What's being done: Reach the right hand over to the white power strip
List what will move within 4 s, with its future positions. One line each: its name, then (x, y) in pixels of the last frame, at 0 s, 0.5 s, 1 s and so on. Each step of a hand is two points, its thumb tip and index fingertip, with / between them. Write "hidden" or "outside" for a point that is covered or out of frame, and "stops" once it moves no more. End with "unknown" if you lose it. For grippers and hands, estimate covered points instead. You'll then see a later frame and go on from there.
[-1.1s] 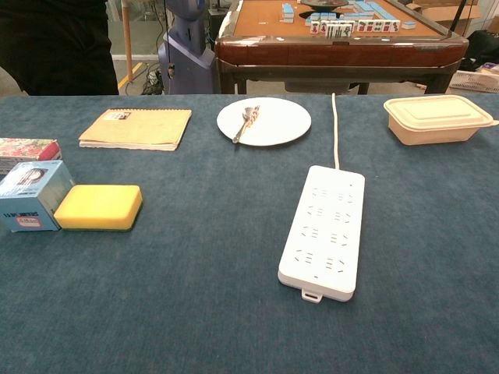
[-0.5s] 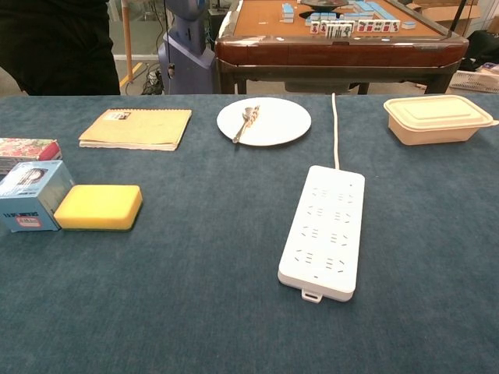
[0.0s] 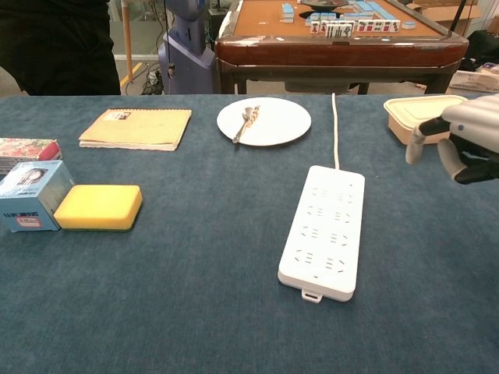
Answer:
five-fingered robot hand: (444, 144)/(411, 161) (388, 153)/(365, 171) (366, 162)/(346, 178) (357, 161)/(339, 178) (356, 165)/(339, 183) (356, 157)/(338, 173) (372, 119)/(342, 131) outside outside

